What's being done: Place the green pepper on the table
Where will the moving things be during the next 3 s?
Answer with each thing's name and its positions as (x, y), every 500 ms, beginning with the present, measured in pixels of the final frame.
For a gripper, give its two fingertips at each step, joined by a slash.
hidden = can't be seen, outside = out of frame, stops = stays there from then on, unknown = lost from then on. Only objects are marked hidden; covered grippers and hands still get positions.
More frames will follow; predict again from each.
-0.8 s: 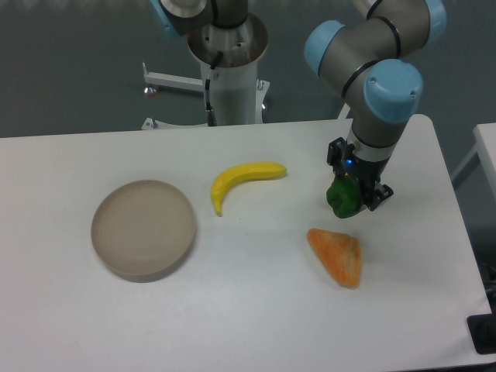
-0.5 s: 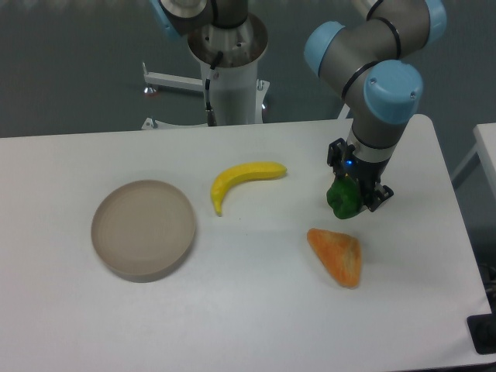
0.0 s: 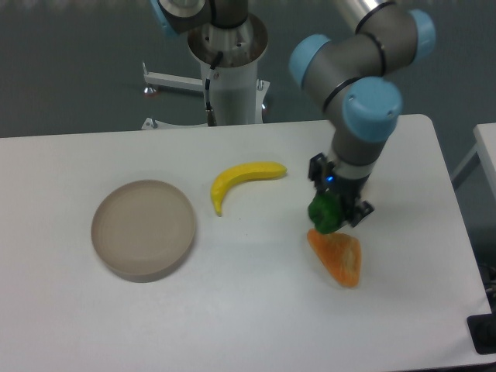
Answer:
green bell pepper: (325, 213) (267, 254) (253, 271) (239, 288) (232, 297) stops
gripper: (332, 214)/(327, 209) (274, 255)/(270, 250) (241, 287)/(235, 280) (249, 303)/(221, 271) (300, 252)/(268, 221) (350, 211)/(322, 179) (353, 210)/(325, 178)

